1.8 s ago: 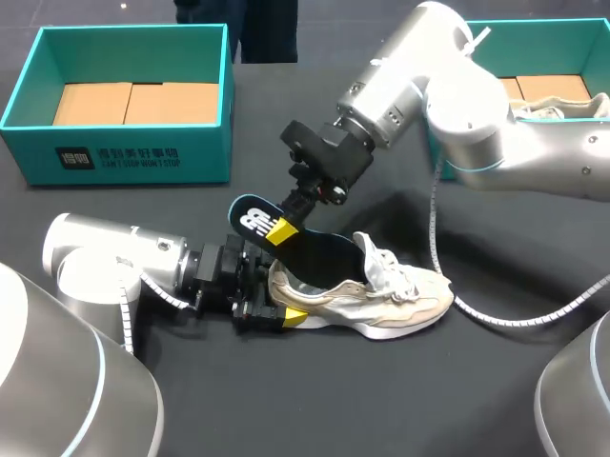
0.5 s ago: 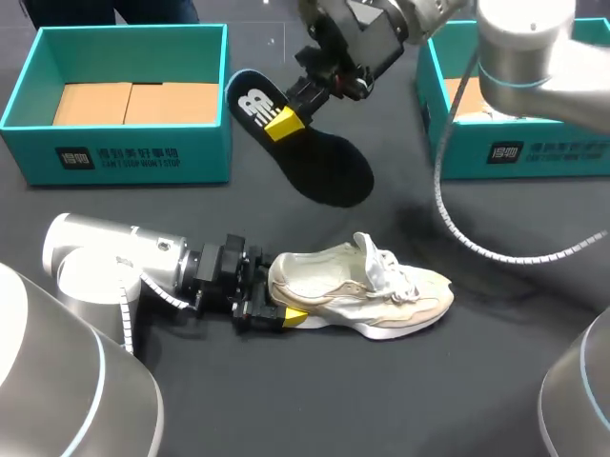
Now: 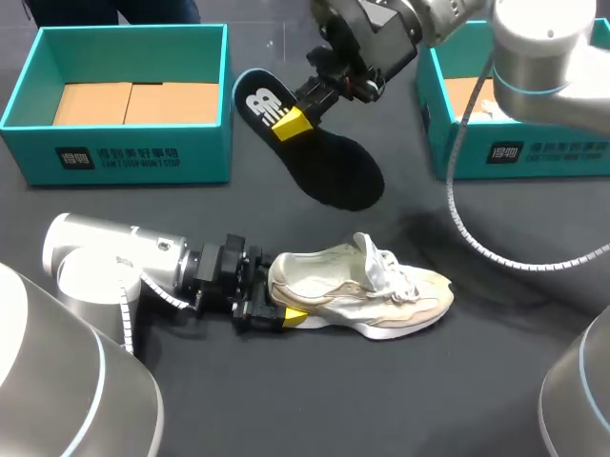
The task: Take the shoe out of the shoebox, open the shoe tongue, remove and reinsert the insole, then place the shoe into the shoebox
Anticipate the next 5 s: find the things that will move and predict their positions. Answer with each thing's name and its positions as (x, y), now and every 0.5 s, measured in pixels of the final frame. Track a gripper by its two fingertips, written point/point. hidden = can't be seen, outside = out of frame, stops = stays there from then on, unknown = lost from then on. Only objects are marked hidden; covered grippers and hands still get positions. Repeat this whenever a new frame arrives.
black and blue insole: (310, 144) (366, 121) (396, 123) (450, 124) (472, 138) (485, 150) (488, 157) (490, 161) stops
robot's left gripper: (310, 277)/(307, 314) (310, 277)/(307, 314) (310, 277)/(307, 314) (310, 277)/(307, 314) (310, 277)/(307, 314) (310, 277)/(307, 314) (310, 277)/(307, 314) (307, 280)/(301, 322) (284, 276)/(279, 319) (267, 270)/(259, 310) (266, 265)/(256, 306)
robot's right gripper: (274, 132)/(272, 131) (333, 99)/(332, 97) (362, 94)/(361, 93) (423, 90)/(423, 88) (435, 94)/(435, 92) (452, 108)/(452, 106) (456, 113)/(456, 112) (459, 117)/(459, 115) stops

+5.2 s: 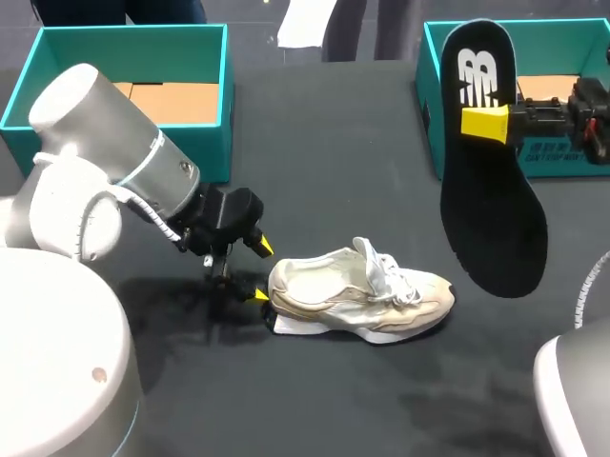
white and beige sneaker: (359, 295) (359, 295) (359, 295) (359, 295) (359, 295) (359, 295) (359, 295) (359, 292) (354, 286) (335, 283) (323, 283)
robot's left gripper: (267, 259)/(264, 299) (279, 257)/(275, 300) (286, 262)/(284, 306) (295, 238)/(294, 282) (312, 223)/(312, 266) (324, 240)/(325, 281) (331, 255)/(333, 280) (334, 269)/(334, 271) (333, 256)/(332, 258) (325, 243)/(323, 245) (323, 244)/(321, 245)

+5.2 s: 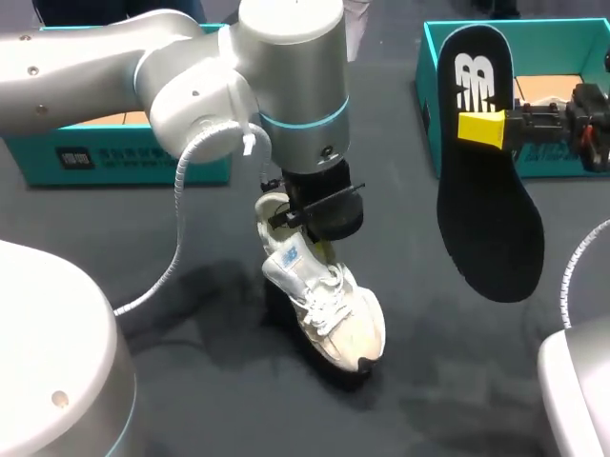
white and beige sneaker: (320, 284) (311, 288) (308, 295) (314, 306) (321, 310) stops
robot's left gripper: (324, 245)/(322, 246) (320, 241)/(318, 242) (325, 260)/(323, 260) (330, 274)/(327, 274) (336, 280)/(333, 280) (344, 281)/(342, 281) (350, 282)/(340, 282) (374, 239)/(326, 247) (373, 174)/(323, 199) (364, 159)/(321, 191) (359, 143)/(328, 178)

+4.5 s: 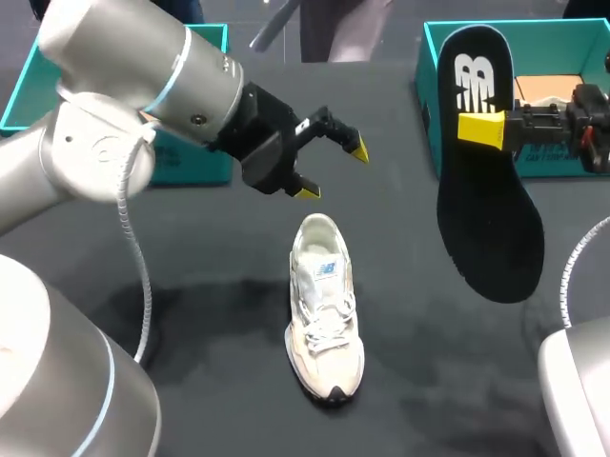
black and blue insole: (488, 168) (487, 166) (482, 156) (472, 131) (455, 109) (427, 103) (411, 116) (398, 124) stops
robot's left gripper: (364, 159)/(321, 191) (359, 143)/(328, 178) (356, 120)/(338, 157) (345, 106)/(339, 144) (344, 107)/(339, 145) (344, 107)/(338, 145) (344, 101)/(340, 140) (359, 97)/(358, 137) (377, 100)/(375, 129) (391, 112)/(389, 126) (396, 118)/(396, 120)
robot's right gripper: (457, 123)/(457, 122) (457, 123)/(457, 122) (464, 105)/(464, 104) (444, 73)/(444, 74) (437, 51)/(437, 52) (403, 45)/(403, 46) (396, 61)/(396, 64) (376, 82)/(376, 85) stops

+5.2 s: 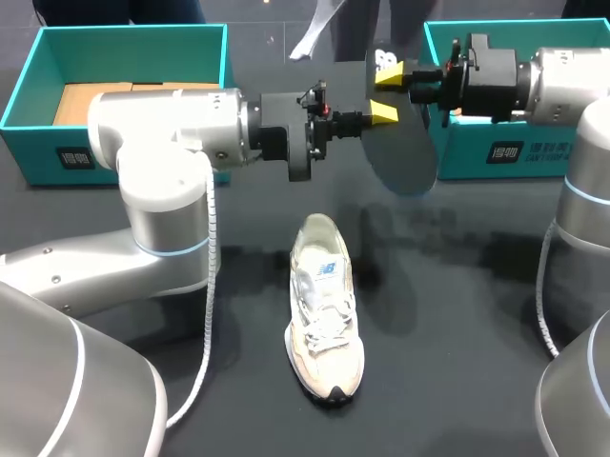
black and blue insole: (397, 122) (369, 129) (337, 134) (328, 122) (311, 99) (305, 92) (309, 110) (313, 128) (317, 146) (324, 156) (327, 159)
robot's left gripper: (396, 118)/(396, 120) (365, 125)/(365, 128) (335, 133)/(334, 136) (327, 122)/(327, 126) (314, 115)/(314, 118) (310, 108)/(310, 110) (311, 110)/(311, 110) (315, 126)/(315, 124) (321, 135)/(321, 133) (326, 141)/(326, 139) (332, 147)/(332, 145)
robot's right gripper: (375, 77)/(375, 84) (399, 74)/(395, 114) (415, 83)/(410, 127) (415, 83)/(411, 126) (415, 82)/(411, 126) (415, 82)/(410, 126) (415, 82)/(410, 126) (415, 82)/(410, 126) (415, 83)/(410, 126) (415, 83)/(410, 126) (408, 85)/(411, 126)

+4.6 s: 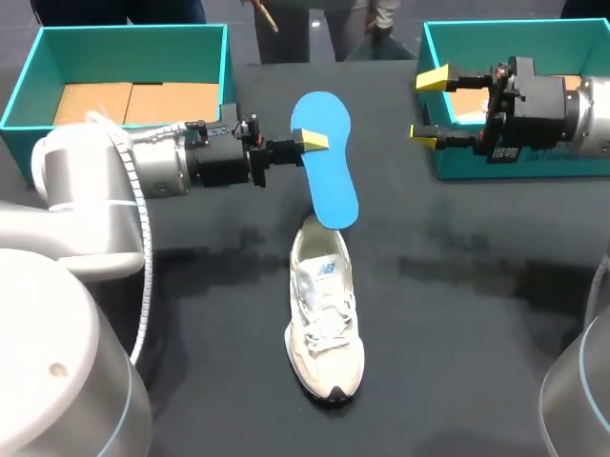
robot's right gripper: (415, 83)/(410, 126) (405, 78)/(412, 120) (390, 47)/(419, 90) (348, 36)/(400, 70) (294, 42)/(359, 63) (263, 60)/(334, 67) (253, 60)/(327, 59) (289, 59)/(360, 70) (323, 63)/(386, 87) (347, 77)/(397, 111) (363, 95)/(398, 137)

